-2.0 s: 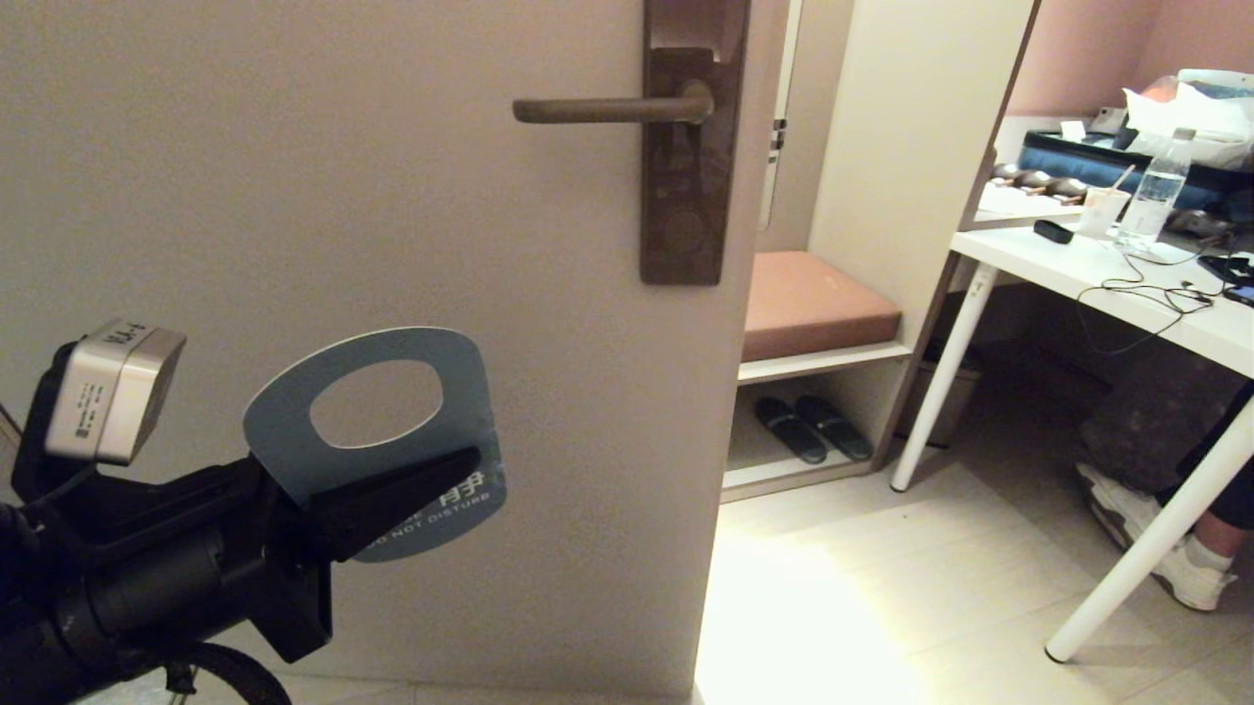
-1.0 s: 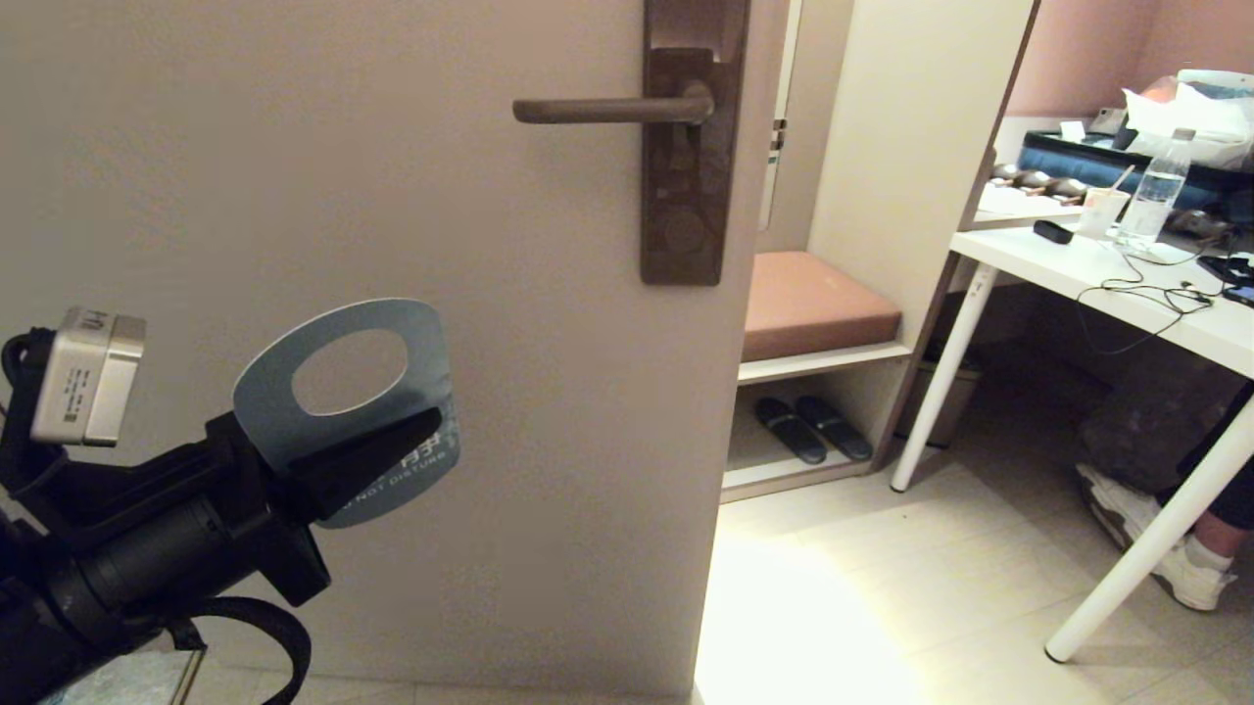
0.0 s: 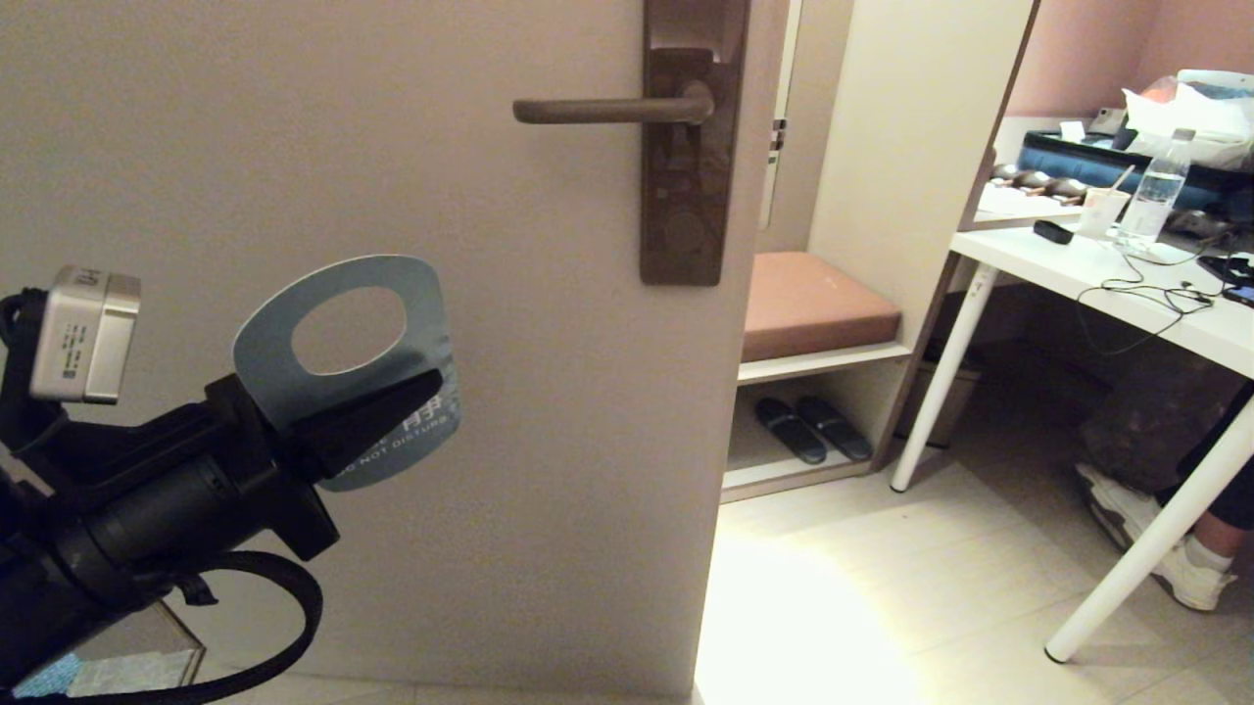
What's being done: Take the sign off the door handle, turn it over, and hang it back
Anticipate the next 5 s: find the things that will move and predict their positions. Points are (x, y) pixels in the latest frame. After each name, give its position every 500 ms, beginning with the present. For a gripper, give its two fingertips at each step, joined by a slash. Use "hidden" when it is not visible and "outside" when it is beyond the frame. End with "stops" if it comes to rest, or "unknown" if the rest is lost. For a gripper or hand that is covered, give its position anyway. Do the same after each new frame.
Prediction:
double-sided door hanger sign: (349, 372) (383, 347) (410, 300) (432, 277) (431, 257) (438, 238) (446, 220) (461, 210) (468, 200) (479, 186) (495, 182)
robot's left gripper: (423, 373)/(433, 381) (435, 359)/(446, 366) (441, 302)/(454, 306) (452, 284)/(467, 286) (456, 264)/(471, 262) (460, 255)/(475, 251) (470, 234)/(486, 228) (490, 229)/(504, 224) (487, 214)/(502, 208) (495, 196)/(509, 190) (513, 199)/(527, 194)

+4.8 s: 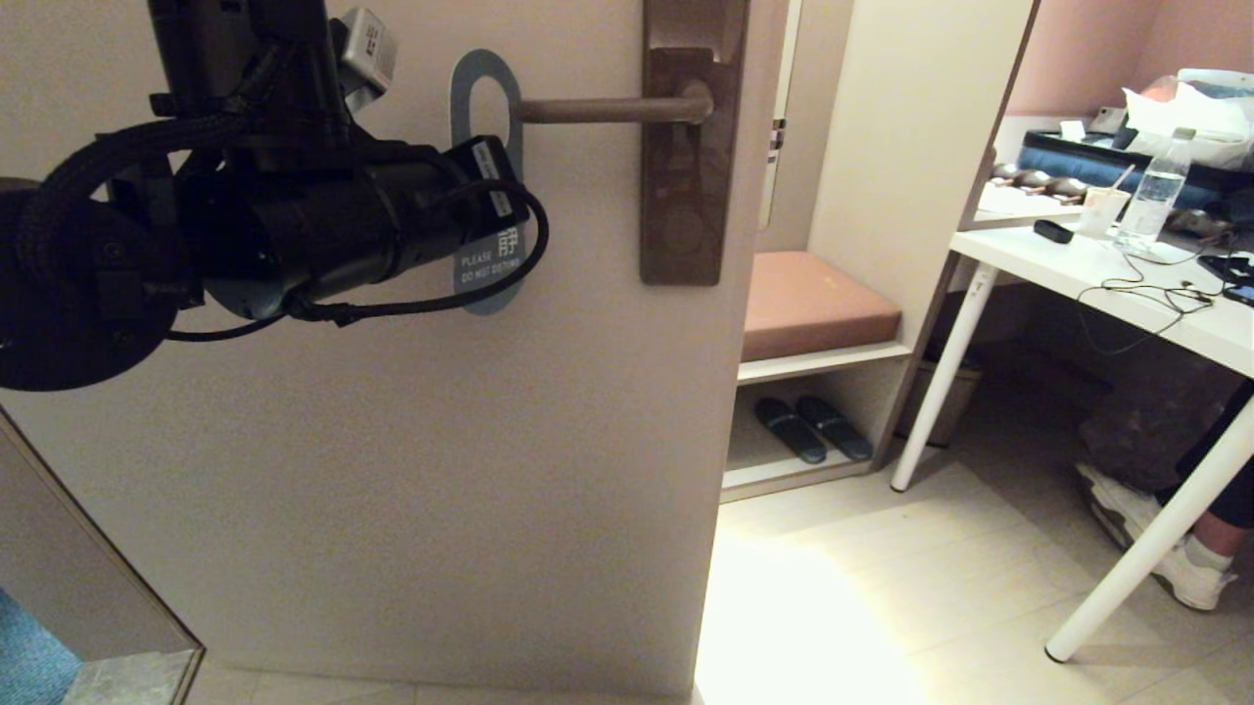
double-sided door hanger sign: (488, 184) (506, 178) (539, 180) (567, 189) (595, 189) (621, 181) (632, 189) (628, 200) stops
robot's left gripper: (505, 199)/(519, 193) (529, 193)/(544, 187) (558, 193)/(573, 188) (591, 200)/(606, 194) (610, 209)/(626, 204) (636, 193)/(652, 188) (648, 200)/(665, 196) (629, 206)/(682, 192) (597, 229)/(697, 204) (548, 250)/(664, 224) (514, 233)/(522, 231)

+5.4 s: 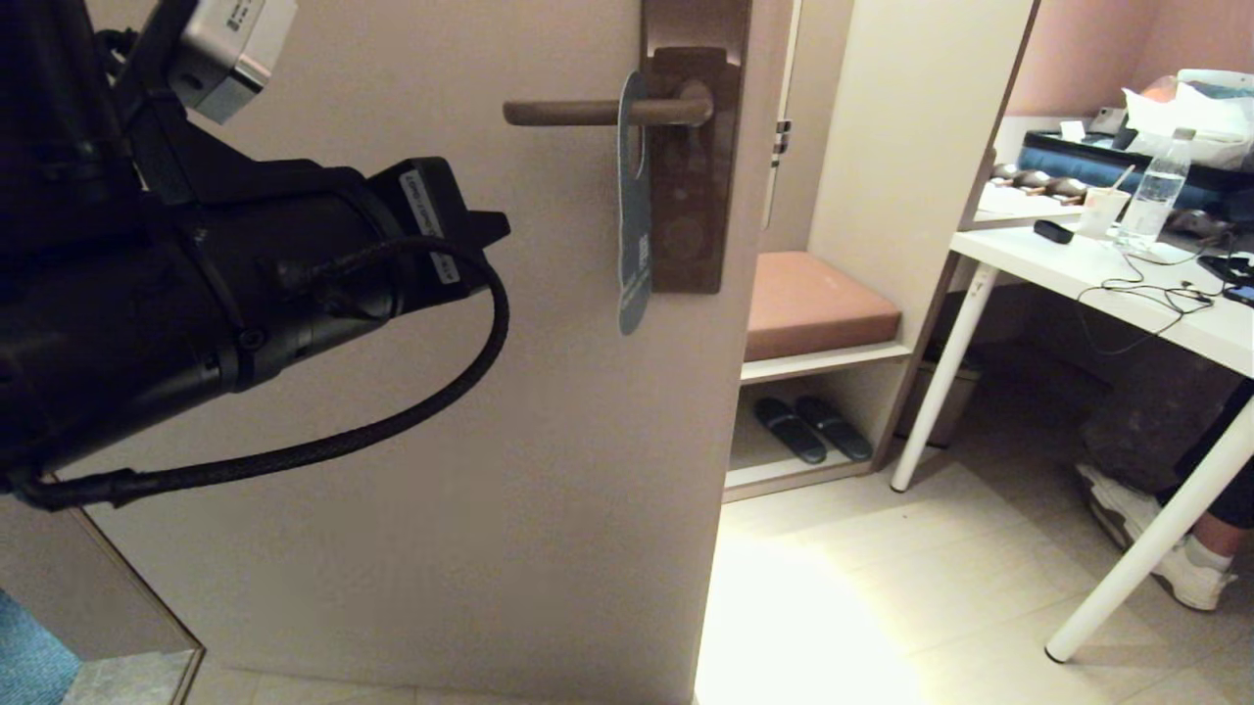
double-sided door hanger sign: (633, 204) (629, 204) (644, 203) (660, 202) (673, 201) (680, 199) (688, 198) (689, 196) (692, 197) (696, 198) (706, 196)
robot's left gripper: (496, 225)/(498, 224) (551, 241)/(554, 240) (620, 239)/(622, 239) (650, 235)/(652, 235) (673, 219)/(676, 219) (703, 212)/(706, 212) (739, 198)/(742, 198) (748, 208)/(751, 208) (722, 214)/(725, 214) (672, 204)/(675, 204) (685, 188)/(688, 188)

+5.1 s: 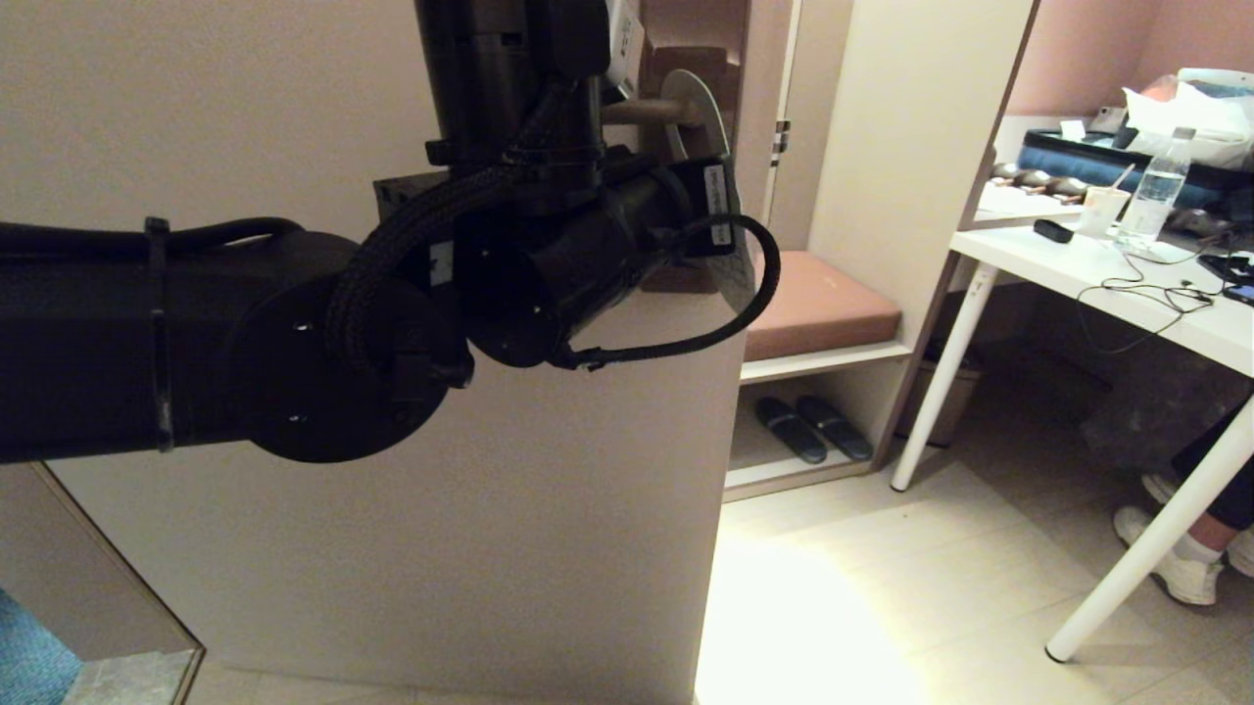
robot's left gripper: (693, 189)/(696, 188) (720, 193)/(723, 193) (737, 179)/(740, 179) (743, 187)/(746, 187) (737, 191)/(740, 191) (719, 178)/(721, 178) (712, 173)/(714, 172) (700, 169)/(703, 168) (672, 189)/(675, 189) (538, 245)/(541, 245) (428, 355)/(431, 356)

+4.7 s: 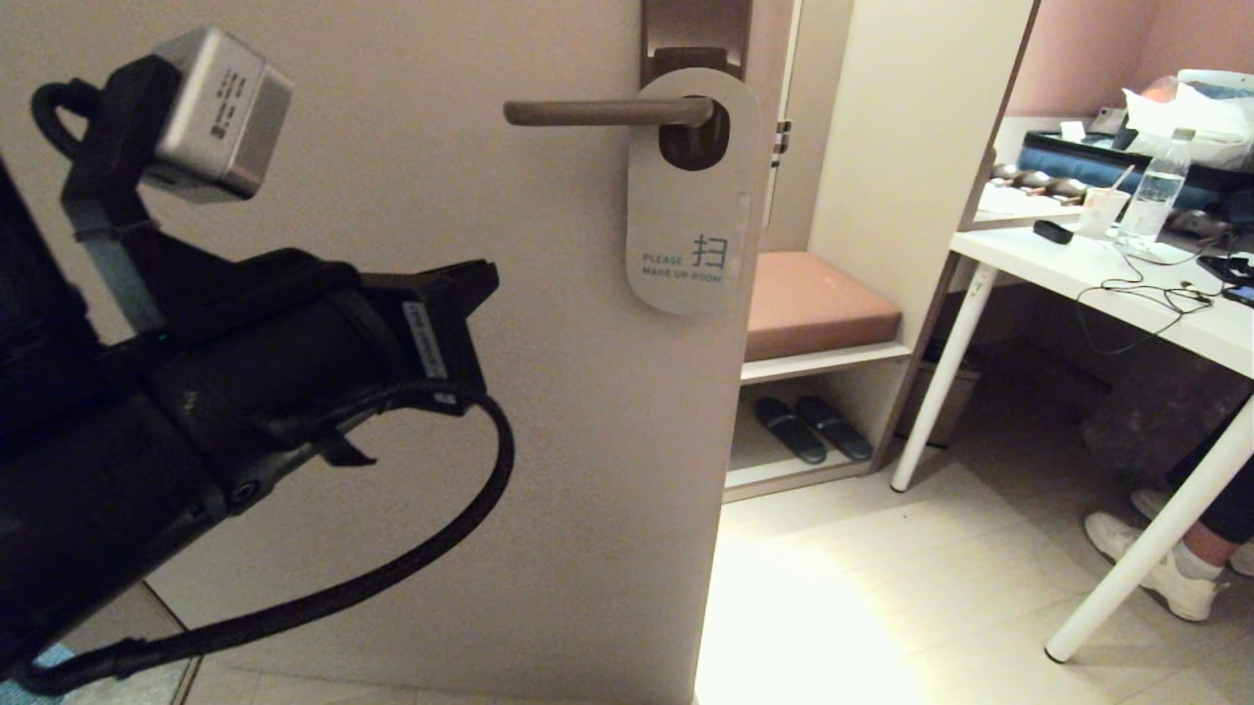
robot's left gripper: (487, 271)/(489, 271) (371, 416)/(374, 416) (184, 607)/(187, 607) outside outside outside stops

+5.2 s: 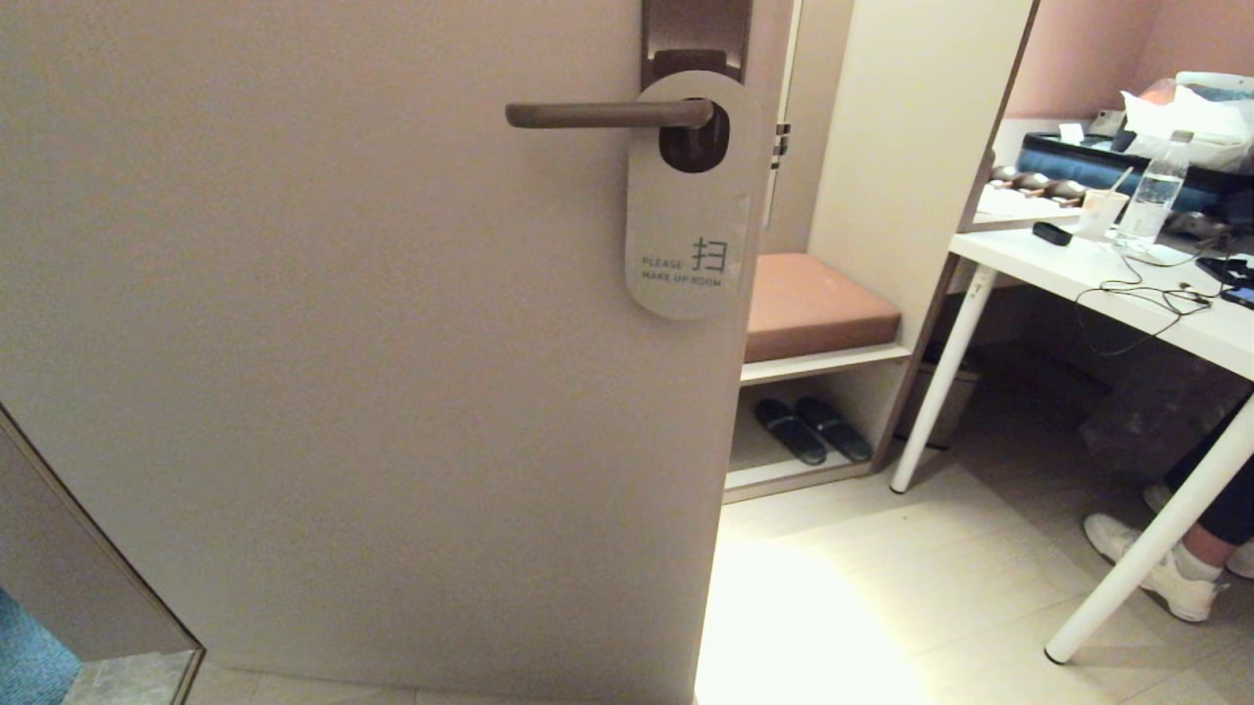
robot's right gripper: outside outside (1153, 269)/(1155, 269) (1016, 246)/(1017, 246) (885, 212)/(885, 211) (827, 238)/(842, 217) (775, 264)/(799, 225) (746, 243)/(771, 207) (742, 256)/(757, 221) (731, 274)/(744, 236) (711, 279)/(727, 242)

